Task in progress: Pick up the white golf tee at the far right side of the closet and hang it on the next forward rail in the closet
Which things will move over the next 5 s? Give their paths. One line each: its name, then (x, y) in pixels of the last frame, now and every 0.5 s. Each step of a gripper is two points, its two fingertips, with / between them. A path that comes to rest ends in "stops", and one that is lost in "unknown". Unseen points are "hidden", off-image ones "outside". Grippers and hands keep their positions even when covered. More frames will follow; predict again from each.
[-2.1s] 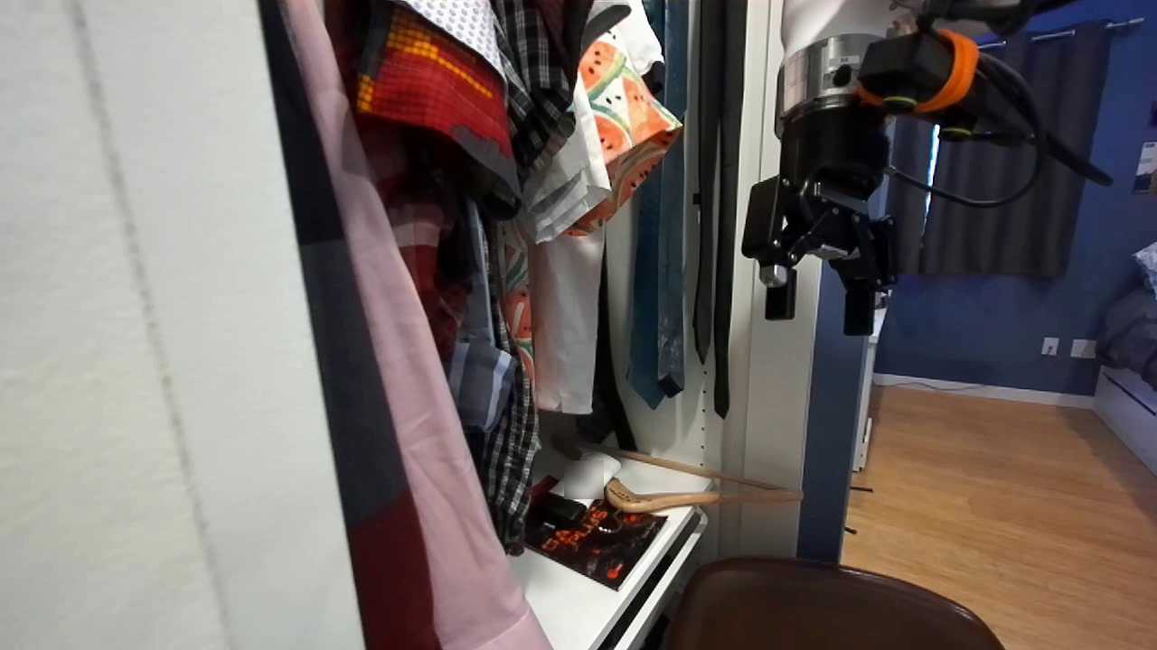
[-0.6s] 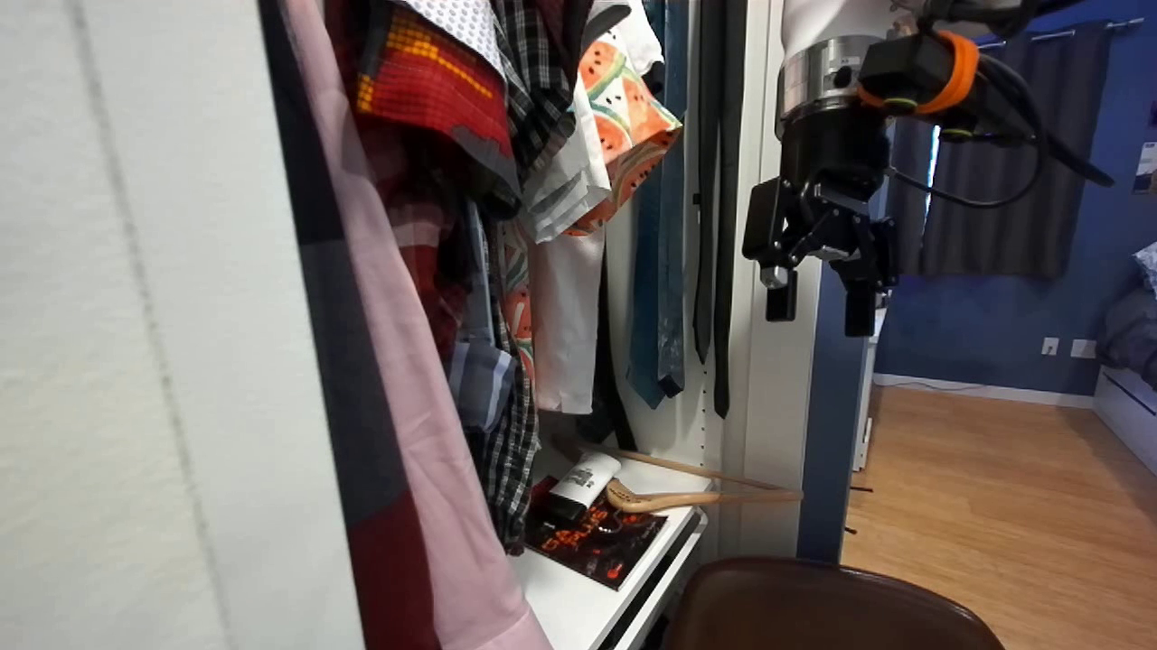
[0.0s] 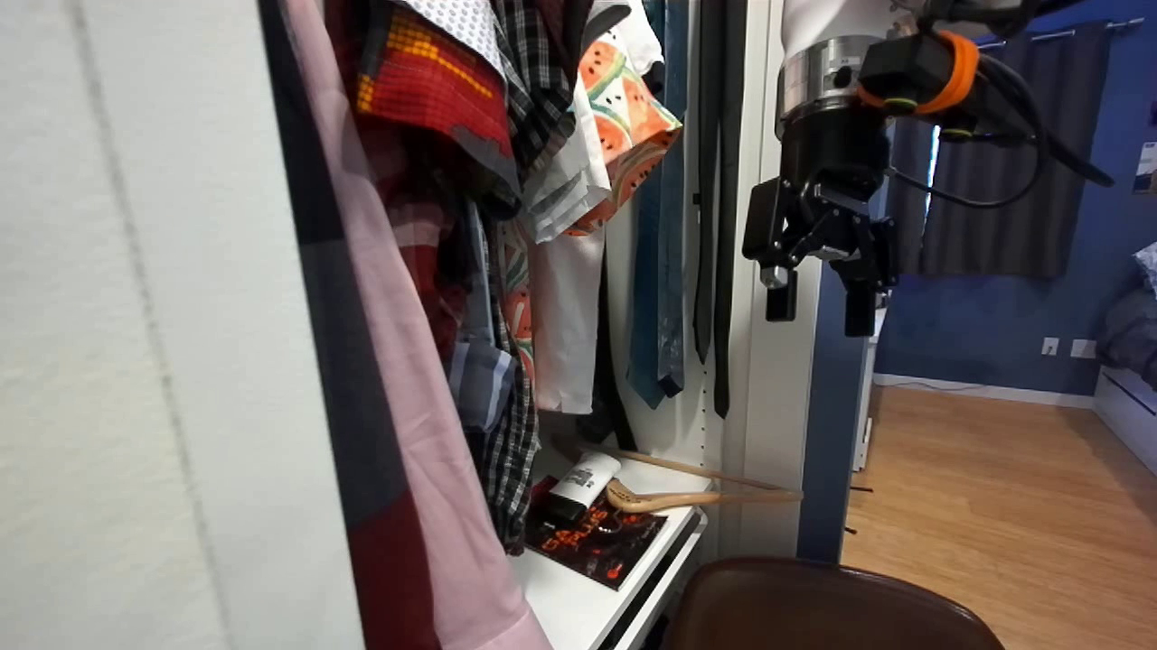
black two-finger gripper: (781, 320)/(857, 336) (781, 320)/(857, 336) (785, 323)/(859, 336) (791, 328)/(863, 336) (793, 318)/(859, 323) (780, 247)/(836, 250) (767, 125)/(818, 142) (763, 70)/(813, 96) outside outside outside

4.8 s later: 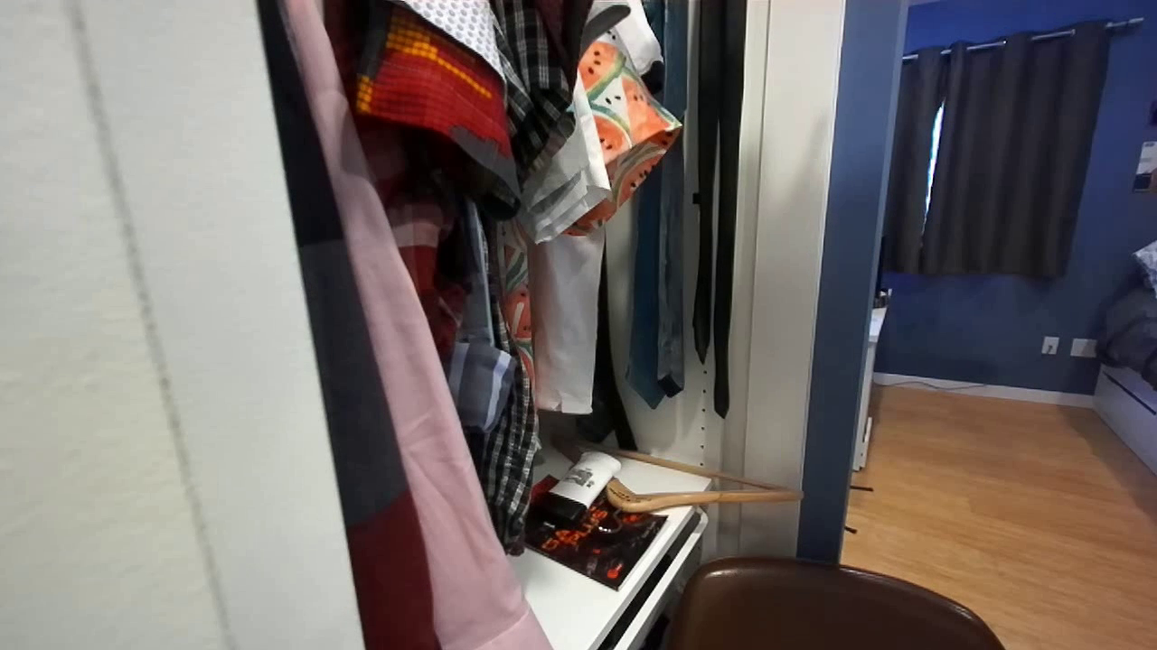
white polo shirt with black trim: (560, 181) (560, 181) (560, 181) (557, 182) (553, 184) (553, 184) (555, 179) (558, 171) (568, 161) (567, 141) (580, 148)

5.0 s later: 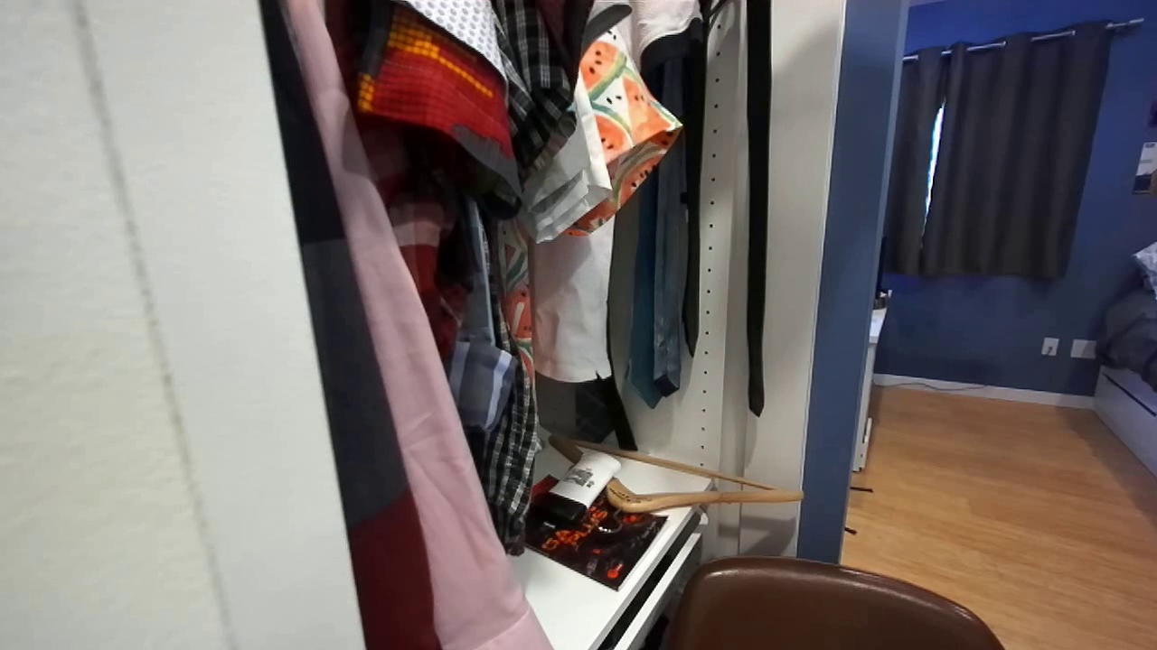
white polo shirt with black trim: (580, 148) (617, 166) (643, 171) (652, 180) (674, 176) (708, 175) (756, 176) (796, 178) (805, 179) (795, 185) (782, 192)

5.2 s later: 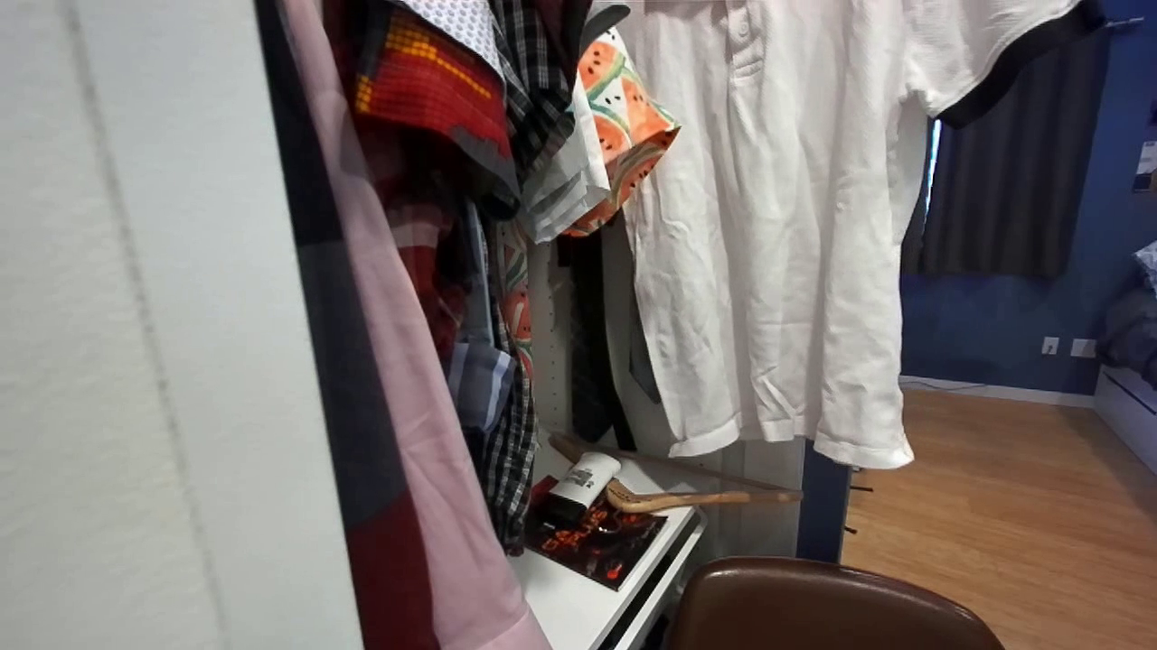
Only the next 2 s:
white polo shirt with black trim: (777, 195) (769, 200) (708, 199) (706, 200) (727, 206)

